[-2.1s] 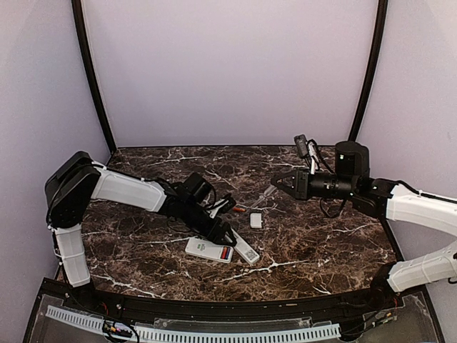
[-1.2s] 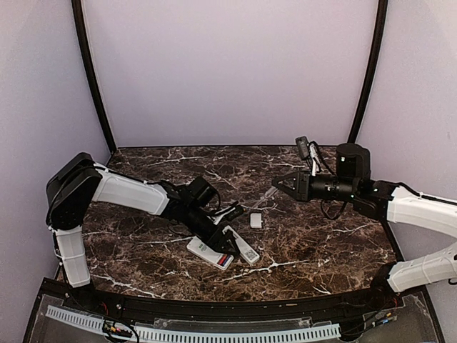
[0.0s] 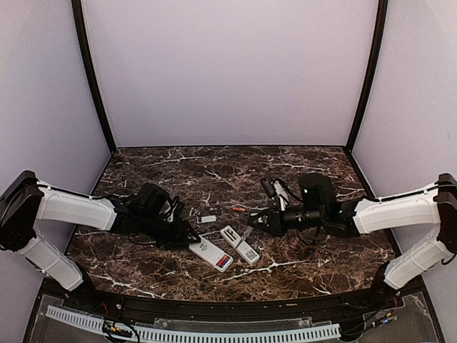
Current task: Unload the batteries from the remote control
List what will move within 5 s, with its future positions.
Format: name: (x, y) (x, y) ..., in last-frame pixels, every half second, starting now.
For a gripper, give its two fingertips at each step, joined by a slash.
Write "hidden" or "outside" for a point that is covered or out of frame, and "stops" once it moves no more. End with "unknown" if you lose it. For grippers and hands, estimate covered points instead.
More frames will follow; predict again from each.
clear-handled screwdriver: (243, 237) (240, 237) (237, 239) (236, 240) stops
robot's left gripper: (189, 245)/(200, 240) (187, 248)/(198, 244) (189, 250)/(196, 247) (191, 250)/(195, 248) (191, 250)/(195, 248) (190, 251)/(197, 248) (194, 254)/(199, 252) (198, 256)/(202, 254) stops
robot's right gripper: (248, 222)/(250, 221) (244, 223)/(245, 222) (240, 227)/(242, 226) (239, 227)/(241, 226) (238, 227)/(239, 226) (238, 228)/(240, 226) (237, 228)/(239, 227) (235, 226)/(237, 225) (234, 224)/(236, 224) (239, 226)/(241, 226) (237, 227)/(239, 226)

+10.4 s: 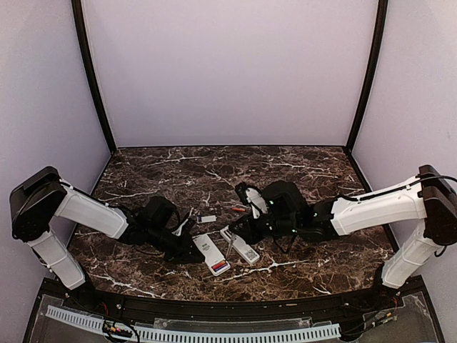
clear-handled screwdriver: (231, 243) (231, 243) (231, 243) (231, 244) (231, 245) (231, 245) (231, 245) (229, 246) (227, 247) (227, 235) (228, 223)
robot's left gripper: (202, 260)/(204, 259) (202, 260)/(204, 259) (202, 261)/(205, 259) (202, 261)/(207, 258) (202, 261)/(206, 258) (202, 261)/(206, 259) (202, 261)/(206, 259) (202, 261)/(206, 259) (202, 261)/(206, 259) (201, 258)/(205, 256) (198, 194)/(207, 195)
robot's right gripper: (230, 227)/(233, 226) (230, 225)/(233, 224) (231, 227)/(233, 226) (231, 225)/(234, 224) (231, 229)/(233, 228) (231, 229)/(233, 228) (230, 228)/(232, 227) (229, 228)/(231, 227) (226, 229)/(229, 228) (231, 222)/(233, 222) (236, 199)/(238, 199)

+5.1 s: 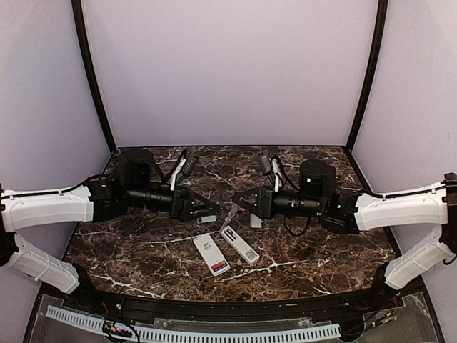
clear-handled screwdriver: (228, 219) (228, 217) (229, 223) (227, 233) (226, 239) (229, 241) (232, 242) (234, 249) stops
robot's left gripper: (210, 203)/(217, 208) (225, 225)/(226, 227) (224, 233)/(225, 234) (223, 244)/(224, 245) (223, 247)/(223, 248) (222, 245)/(224, 249) (192, 246)/(204, 241) (194, 255)/(204, 250) (196, 258)/(203, 254) stops
robot's right gripper: (233, 198)/(235, 198) (234, 195)/(235, 194) (240, 204)/(243, 202) (234, 228)/(234, 227) (230, 236)/(230, 235) (231, 236)/(231, 236) (239, 236)/(240, 235) (238, 245)/(240, 243) (238, 249)/(240, 247) stops

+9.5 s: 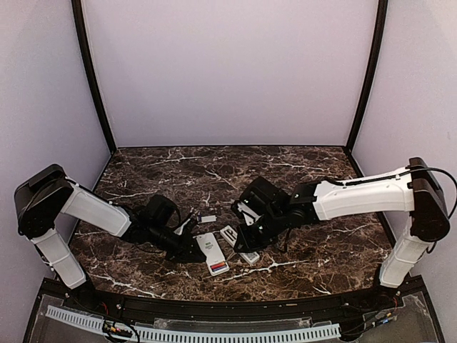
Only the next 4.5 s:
clear-handled screwdriver: (233, 253) (232, 253) (235, 253) (235, 252) (231, 249) (233, 244) (229, 248) (226, 252) stops
robot's left gripper: (203, 259)/(205, 258) (203, 259)/(205, 258) (204, 260)/(206, 259) (205, 262)/(207, 261) (205, 262)/(207, 261) (206, 262)/(209, 260) (206, 258)/(209, 256) (208, 252)/(211, 251) (211, 251)/(214, 250) (213, 251)/(215, 250)
robot's right gripper: (236, 249)/(239, 249) (234, 250)/(237, 250) (238, 250)/(241, 250) (242, 251)/(244, 252) (236, 246)/(238, 247) (238, 240)/(240, 240) (233, 246)/(234, 245) (229, 250)/(231, 249) (224, 249)/(226, 249) (224, 251)/(226, 251)

